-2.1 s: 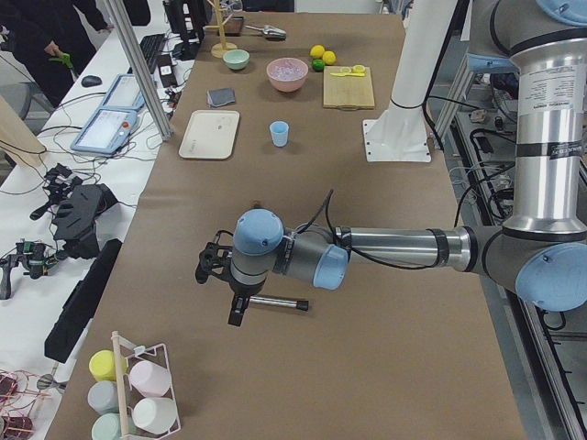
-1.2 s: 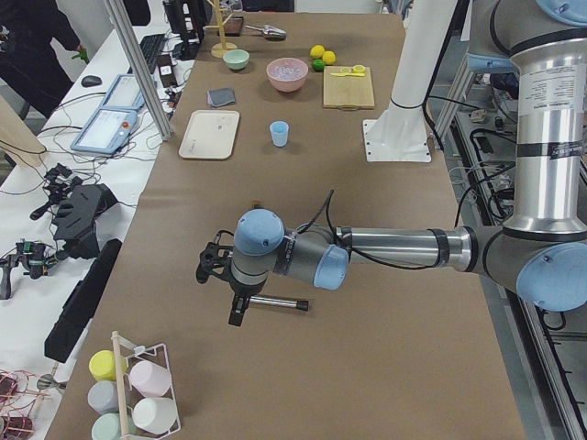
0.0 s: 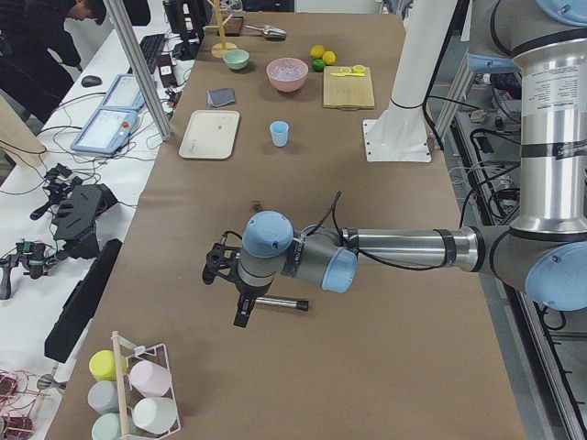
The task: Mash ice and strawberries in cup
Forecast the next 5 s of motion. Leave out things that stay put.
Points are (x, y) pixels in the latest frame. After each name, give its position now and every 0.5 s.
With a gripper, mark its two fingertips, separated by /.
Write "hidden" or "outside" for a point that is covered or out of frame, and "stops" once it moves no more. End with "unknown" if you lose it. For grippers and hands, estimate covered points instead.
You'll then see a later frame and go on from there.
robot's right gripper: (277, 11)/(275, 3) (275, 40)/(273, 30) (283, 63)/(279, 52) (290, 75)/(285, 64) (291, 76)/(286, 66) (291, 76)/(289, 70) (290, 74)/(289, 71) (285, 73)/(284, 70) (283, 85)/(282, 82) (281, 108)/(281, 105) (279, 124)/(280, 121)

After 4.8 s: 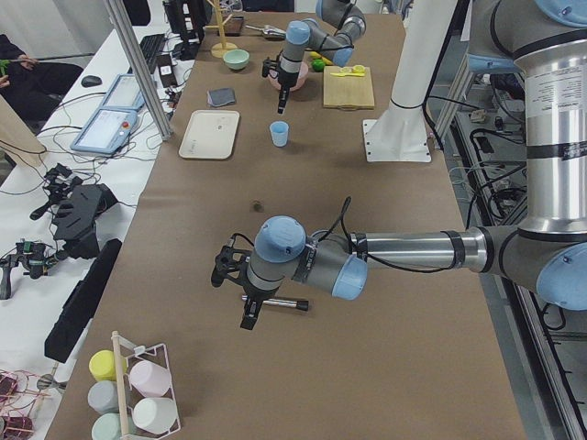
robot's right gripper: (280, 116)/(280, 113) (279, 130)/(279, 127) (278, 120)/(279, 110) (282, 90)/(280, 79) (288, 71)/(284, 60) (294, 70)/(290, 60) (292, 70)/(288, 59) (285, 66)/(283, 52) (277, 66)/(280, 52) (269, 73)/(275, 62) (269, 73)/(274, 65)

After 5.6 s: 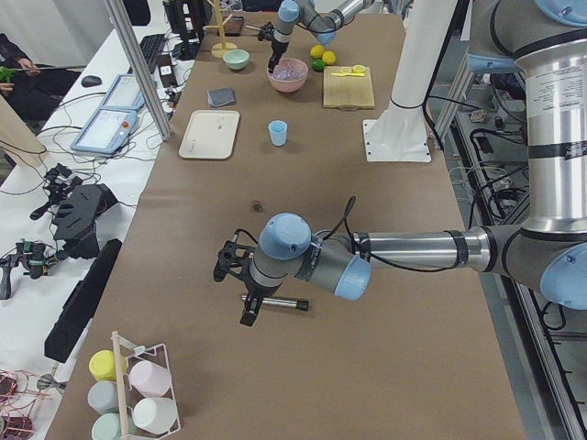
robot's right gripper: (272, 75)/(276, 67) (275, 74)/(279, 67) (277, 73)/(280, 68) (277, 73)/(279, 70) (277, 71)/(278, 68) (278, 81)/(279, 79) (277, 96)/(278, 93) (272, 114)/(274, 111) (274, 122)/(275, 120) (277, 123)/(282, 114) (277, 99)/(280, 90)

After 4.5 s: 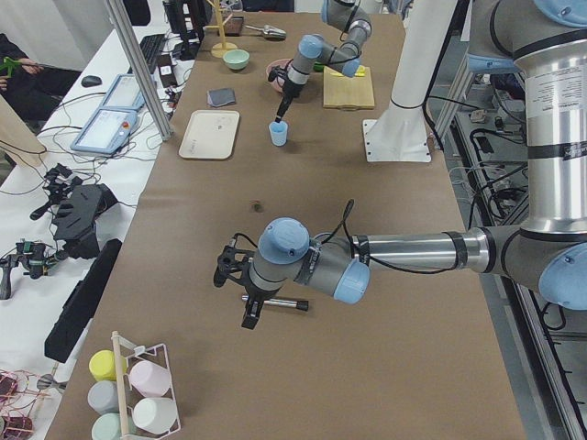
robot's right gripper: (277, 122)/(282, 114) (277, 98)/(279, 89) (275, 78)/(274, 69) (275, 75)/(271, 65) (280, 79)/(276, 70) (281, 82)/(279, 75) (282, 82)/(280, 78) (280, 76)/(278, 72) (280, 88)/(280, 85) (281, 115)/(281, 111) (283, 126)/(284, 122)

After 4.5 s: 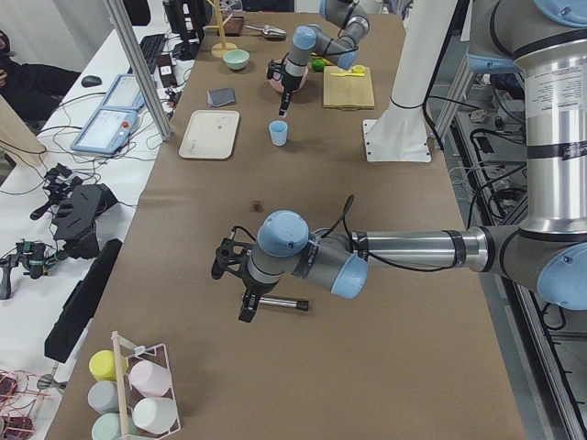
small red strawberry: (257, 205) (257, 205) (257, 205) (257, 205) (257, 205) (257, 205) (256, 205) (254, 206) (252, 206) (248, 195) (243, 173)
robot's left gripper: (244, 314)/(254, 281) (243, 314)/(254, 281) (244, 315)/(255, 282) (242, 298)/(251, 267) (244, 255)/(250, 230) (254, 220)/(258, 199) (259, 211)/(262, 193) (255, 212)/(260, 197) (252, 212)/(256, 202) (249, 208)/(252, 201) (243, 180)/(246, 173)
robot's right gripper: (281, 116)/(281, 112) (283, 126)/(284, 122) (281, 126)/(282, 119) (283, 112)/(283, 101) (278, 81)/(275, 71) (273, 52)/(270, 42) (273, 39)/(269, 30) stops

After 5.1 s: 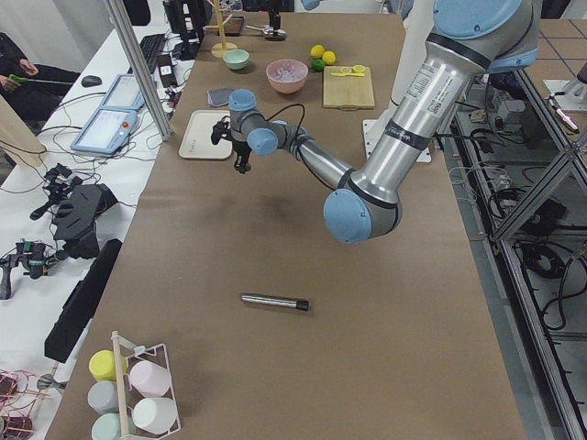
small red strawberry: (242, 170) (256, 154) (270, 137) (280, 126) hidden hidden hidden hidden hidden hidden hidden
robot's left gripper: (243, 175)/(245, 168) (256, 145)/(258, 138) (277, 126)/(278, 120) (278, 128)/(278, 121) (277, 132)/(278, 118) (261, 158)/(261, 139) (242, 209)/(245, 188) (231, 260)/(236, 236) (230, 294)/(235, 269) (239, 309)/(245, 284) (247, 310)/(252, 289)
robot's right gripper: (274, 38)/(271, 29) (274, 38)/(270, 29) (274, 38)/(270, 29) (274, 38)/(270, 29) (274, 37)/(270, 28) (273, 32)/(269, 24) (271, 23)/(268, 15) (273, 12)/(269, 4) stops

